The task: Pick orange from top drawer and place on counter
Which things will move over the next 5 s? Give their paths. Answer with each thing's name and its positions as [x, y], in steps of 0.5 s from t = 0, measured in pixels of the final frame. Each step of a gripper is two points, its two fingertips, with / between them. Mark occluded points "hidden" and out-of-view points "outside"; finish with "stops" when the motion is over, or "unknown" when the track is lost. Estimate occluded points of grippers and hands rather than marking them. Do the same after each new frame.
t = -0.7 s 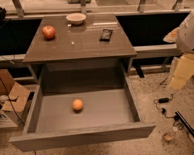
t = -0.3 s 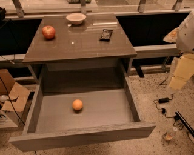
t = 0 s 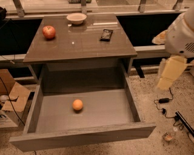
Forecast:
robot gripper: [159, 91]/[153, 42] [135, 95]/[128, 49] [117, 99]/[112, 56] [109, 101]/[105, 60] [96, 106]/[96, 69] [83, 111]/[86, 79] [75, 114]/[79, 85] [74, 116]/[79, 89] [76, 116]/[80, 94] [77, 114]/[80, 100] [74, 110]/[76, 100]

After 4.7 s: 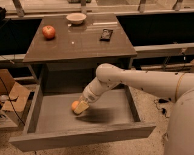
orange: [76, 106] [75, 103] [73, 101] [75, 93] [86, 76] [90, 57] [89, 45] [84, 45] [81, 45] [79, 44] [79, 44]
robot gripper: [76, 113]/[78, 102] [74, 109]/[76, 99] [72, 106]/[74, 96] [74, 98]/[76, 88] [85, 82]/[87, 71] [90, 63]/[91, 52] [89, 50]/[90, 41] [84, 50]/[85, 41] [79, 50]/[82, 42] [78, 49]/[81, 41] [78, 48]/[81, 41]

